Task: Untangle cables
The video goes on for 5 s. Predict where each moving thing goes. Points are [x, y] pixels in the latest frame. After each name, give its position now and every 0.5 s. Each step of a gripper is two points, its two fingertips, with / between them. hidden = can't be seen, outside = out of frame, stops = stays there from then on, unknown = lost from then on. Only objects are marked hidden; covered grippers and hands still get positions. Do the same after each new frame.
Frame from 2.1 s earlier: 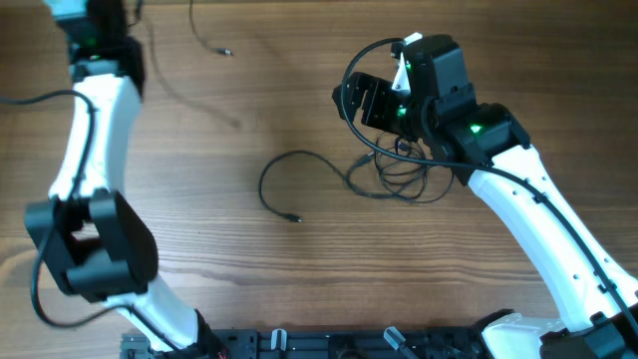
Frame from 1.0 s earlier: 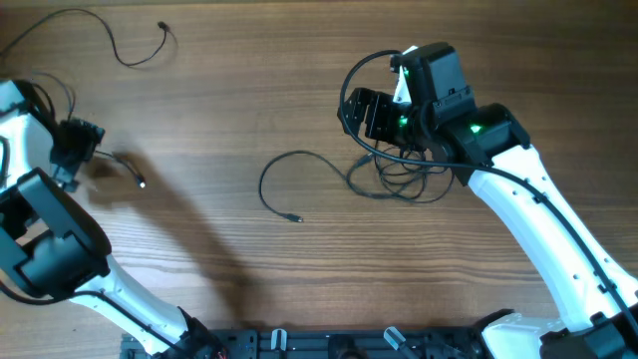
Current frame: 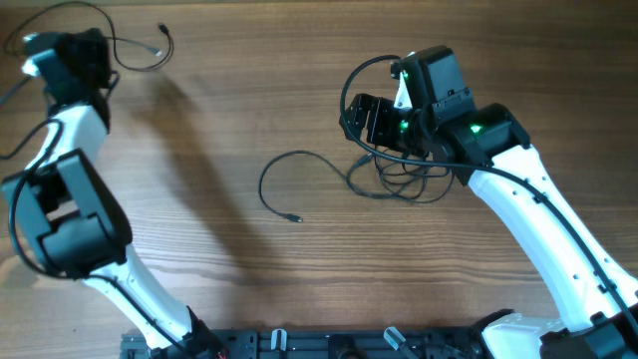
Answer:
thin curly black cable: [406, 173] [406, 173] [406, 173] [406, 172] [403, 169] [406, 126] [389, 106] [370, 120] [363, 132] [359, 128] [355, 125]
thick black USB cable: [347, 181] [347, 181] [347, 181] [347, 181] [347, 181] [381, 123] [379, 100] [356, 112] [348, 117] [348, 113] [347, 110]
robot's left gripper: [96, 39]/[95, 31] [119, 39]/[129, 5] [246, 114]/[286, 96] [303, 137]/[345, 141] [277, 134]/[320, 129] [303, 135]/[341, 128] [348, 125]/[367, 115] [335, 91]/[337, 72] [357, 101]/[369, 75] [296, 76]/[302, 44] [341, 104]/[349, 72]
robot's right gripper: [343, 119]/[389, 131] [340, 122]/[386, 134] [384, 116]/[431, 136] [427, 173]/[472, 196] [437, 183]/[437, 183] [408, 105]/[408, 105] [436, 8]/[436, 8] [377, 47]/[377, 47] [361, 61]/[361, 61] [376, 34]/[377, 34] [368, 34]/[368, 34]

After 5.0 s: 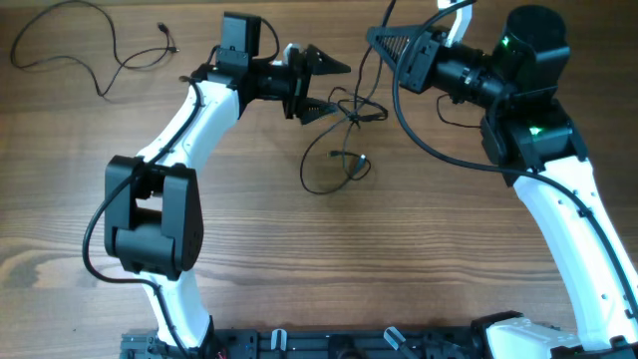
thin curly black cable: [356, 126] [325, 78] [240, 47] [162, 29] [94, 32] [66, 48] [199, 115] [150, 138] [65, 126] [67, 133] [67, 133]
thick black USB cable: [347, 110] [341, 98] [340, 63] [354, 56] [393, 91] [425, 125] [434, 150] stops
robot's left gripper: [340, 106]/[349, 71] [298, 46]/[298, 46] outside outside outside outside outside outside outside [41, 133]/[41, 133] outside
robot's right gripper: [369, 34]/[369, 34] [384, 38]/[384, 38] [456, 37]/[457, 37] [521, 88]/[521, 88] [546, 101]/[546, 102] [469, 71]/[493, 91] [453, 69]/[494, 102] [452, 70]/[493, 103] [449, 68]/[490, 100] [446, 66]/[486, 99] [440, 68]/[481, 100]

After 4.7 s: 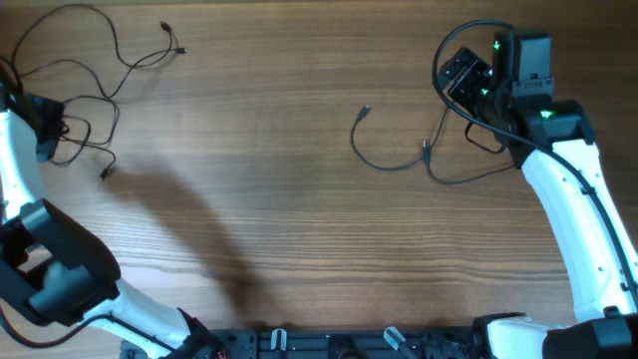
thin curly black cable: [80, 135] [58, 133] [58, 133] [58, 133] [59, 131] [55, 124] [65, 120] [65, 129] [64, 133] [65, 137] [70, 144]
robot's left gripper: [50, 133]/[50, 133] outside outside/[33, 108] [41, 140]/[78, 103] [14, 183]/[24, 143] [20, 116]/[20, 116] [81, 116]/[81, 116] [28, 168]/[38, 136] [64, 128]/[85, 97] [67, 118]/[101, 111] [98, 142]/[98, 142]
robot's right gripper: [445, 67]/[485, 99] [440, 66]/[480, 97] [435, 67]/[474, 98] [434, 69]/[475, 97] [434, 69]/[475, 98] [432, 70]/[473, 98] [431, 73]/[472, 101] [429, 74]/[470, 102] [429, 73]/[469, 101] [427, 73]/[468, 101] [427, 68]/[468, 96]

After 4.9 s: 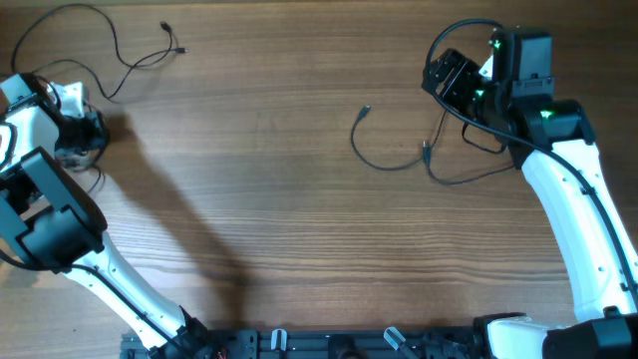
thin curly black cable: [70, 145] [71, 141] [73, 138] [74, 136] [71, 131] stops
thick black USB cable: [434, 150] [434, 150] [434, 150] [434, 150] [434, 150] [434, 150] [434, 150] [434, 149] [435, 147] [426, 141] [414, 133]
robot's left gripper: [104, 138]/[104, 138] [39, 106]/[39, 106] [51, 129]/[37, 86] [72, 165]/[93, 123] [80, 168]/[92, 139] [82, 174]/[98, 133] [224, 85]/[264, 61] [366, 133]/[394, 161] [386, 159]/[395, 177] [355, 143]/[355, 143] outside
robot's right gripper: [428, 69]/[468, 96] [426, 72]/[467, 100] [424, 75]/[464, 103] [423, 74]/[462, 102] [422, 71]/[461, 100] [422, 72]/[461, 101] [445, 84]/[485, 116] [486, 90]/[522, 127] [481, 93]/[517, 128] [480, 94]/[516, 129] [474, 89]/[508, 124]

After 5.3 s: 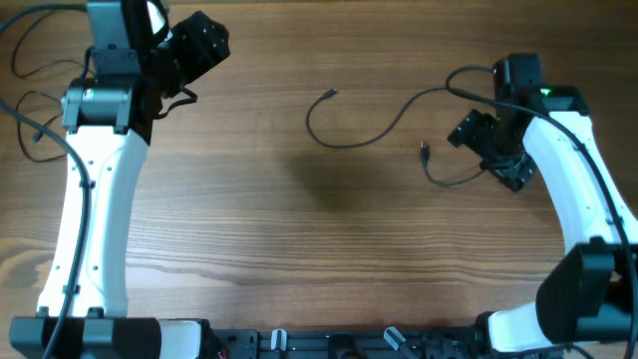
thick black USB cable: [414, 133] [414, 133] [374, 85] [304, 75] [309, 78] [309, 75] [305, 66] [180, 105] [169, 123] [145, 160] [100, 184]
robot's left gripper: [191, 57]/[224, 33] [177, 57]/[215, 29] [190, 53]/[227, 26] [223, 37]/[265, 27] [327, 56]/[351, 90] [349, 64]/[361, 82] [282, 14]/[282, 14] outside [90, 20]/[90, 20] [97, 84]/[97, 84] outside
robot's right gripper: [463, 148]/[504, 180] [456, 164]/[476, 188] [368, 49]/[368, 49] [300, 53]/[300, 52] [305, 55]/[305, 55] [306, 58]/[306, 58] [338, 26]/[344, 40] [376, 43]/[411, 72] [379, 47]/[417, 73] [383, 48]/[421, 74] [388, 48]/[427, 75]

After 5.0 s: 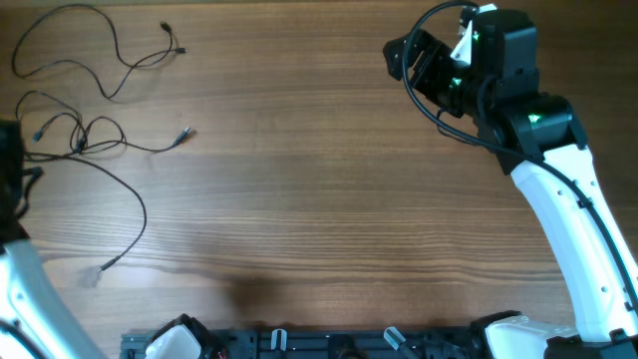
thick black USB cable: [100, 184] [70, 184] [60, 189] [60, 189] [60, 189] [60, 189] [61, 191] [64, 198] [54, 202] [51, 207] [48, 210]
robot's left gripper: outside outside outside [84, 119]/[110, 94] [107, 158]/[137, 147] [105, 154]/[135, 146] [117, 154]/[133, 149] [128, 148]/[128, 148] [84, 165]/[84, 164] [29, 207]/[29, 207] [9, 238]/[9, 237]

